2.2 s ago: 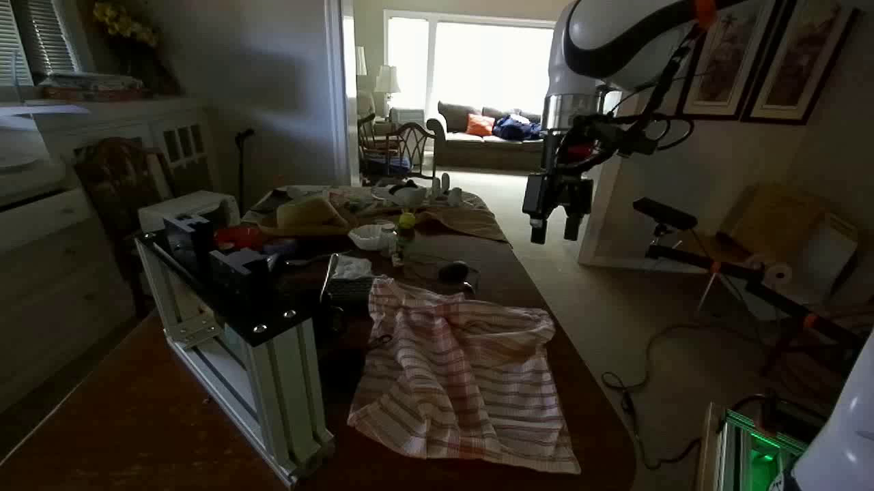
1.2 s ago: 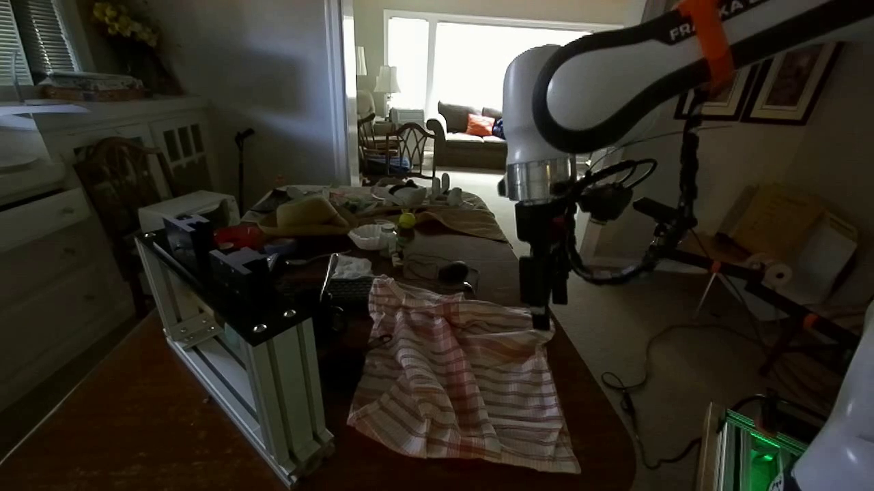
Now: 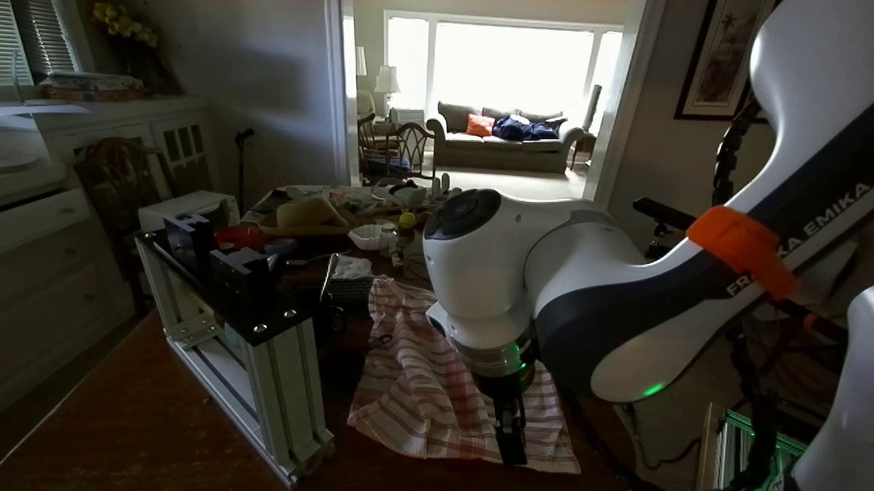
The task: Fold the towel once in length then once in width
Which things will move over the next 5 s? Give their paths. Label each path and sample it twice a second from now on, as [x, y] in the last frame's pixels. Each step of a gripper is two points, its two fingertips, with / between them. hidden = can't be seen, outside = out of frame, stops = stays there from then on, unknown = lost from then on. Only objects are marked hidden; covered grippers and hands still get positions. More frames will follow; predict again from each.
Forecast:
red and white striped towel: [462, 378] [462, 378] [462, 378] [462, 378] [462, 378] [459, 379] [454, 379] [449, 373] [452, 348] [469, 292] [473, 302]
gripper: [513, 390]/[518, 451] [487, 399]/[483, 462] [491, 406]/[473, 463] [483, 413]/[463, 468] [466, 415]/[457, 445] [458, 431]/[457, 434] [441, 426]/[440, 428] [437, 400]/[436, 403] [430, 329]/[429, 330] [485, 219]/[484, 220] [516, 225]/[515, 226]

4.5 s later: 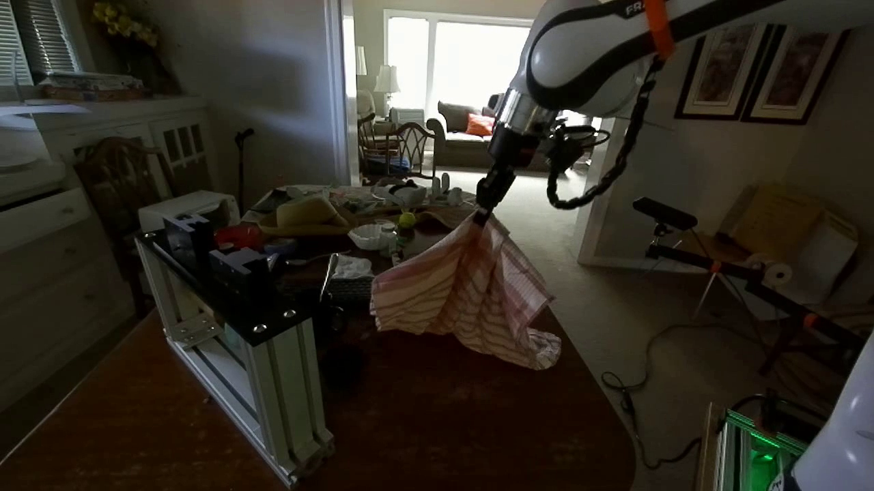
red and white striped towel: [468, 292] [473, 301] [478, 311] [474, 318] [470, 323] stops
gripper: [481, 224]/[480, 225] [516, 222]/[515, 222] [493, 251]/[492, 252] [487, 266]/[486, 266] [499, 297]/[498, 297] [504, 322]/[504, 322] [508, 331]/[507, 332] [500, 310]/[488, 318] [547, 272]/[520, 276] [589, 283]/[557, 275] [589, 288]/[557, 276]

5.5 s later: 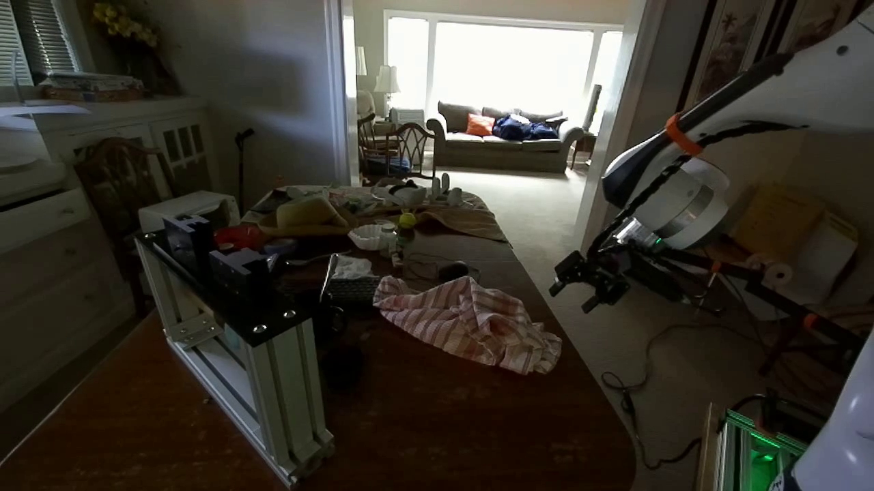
red and white striped towel: [470, 325] [469, 325] [469, 325] [468, 324] [465, 323] [468, 321] [472, 319] [477, 316] [503, 311] [518, 308] [503, 301]
gripper: [583, 310]/[553, 295] [591, 344]/[560, 331] [572, 355]/[543, 341] [554, 360]/[528, 346] [536, 356]/[513, 345] [522, 352]/[513, 347] [523, 346]/[520, 345] [541, 320]/[538, 320] [565, 304]/[562, 303] [583, 293]/[579, 293] [544, 273]/[540, 273]

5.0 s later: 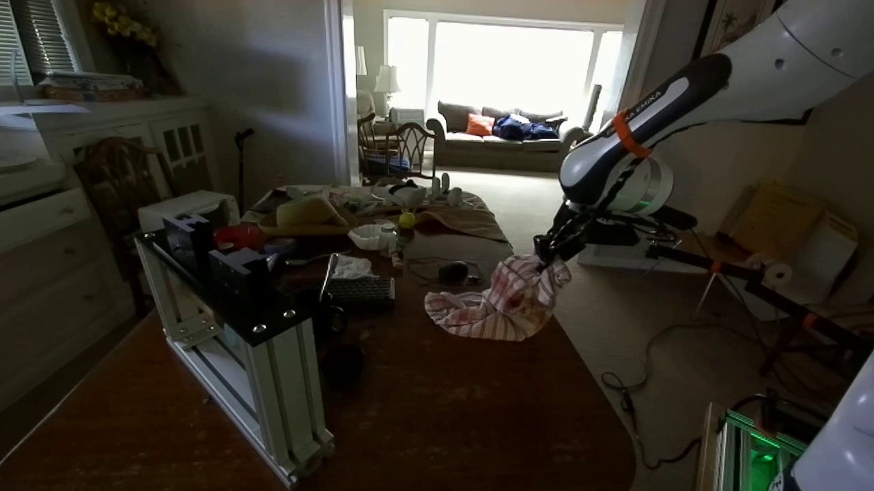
red and white striped towel: [503, 301] [482, 307] [477, 310] stops
gripper: [544, 273]/[540, 273] [494, 285]/[490, 286] [472, 294]/[468, 295] [471, 307]/[468, 308] [469, 303]/[459, 304] [478, 268]/[453, 270] [501, 252]/[479, 254] [496, 268]/[490, 268] [486, 286]/[486, 286] [484, 299]/[484, 299] [484, 299]/[484, 299]

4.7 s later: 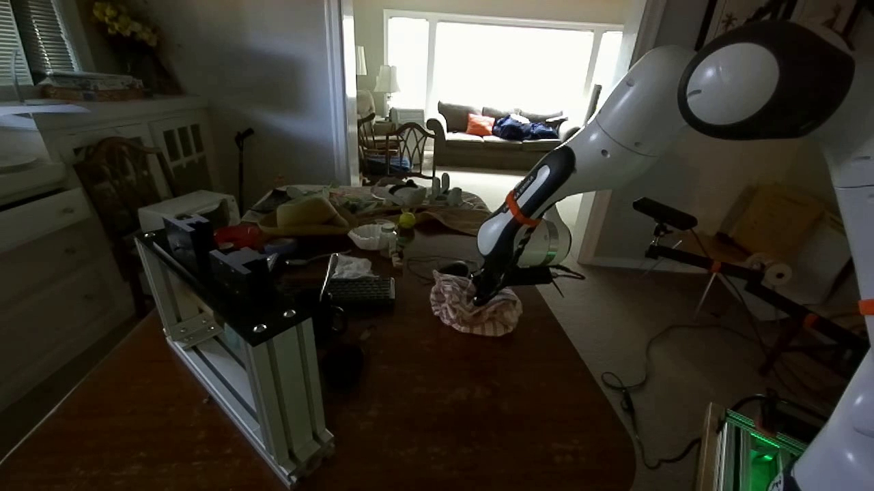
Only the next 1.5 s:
gripper: [484, 299]/[483, 299] [484, 300]/[484, 300] [482, 298]/[481, 298] [500, 282]/[483, 284]

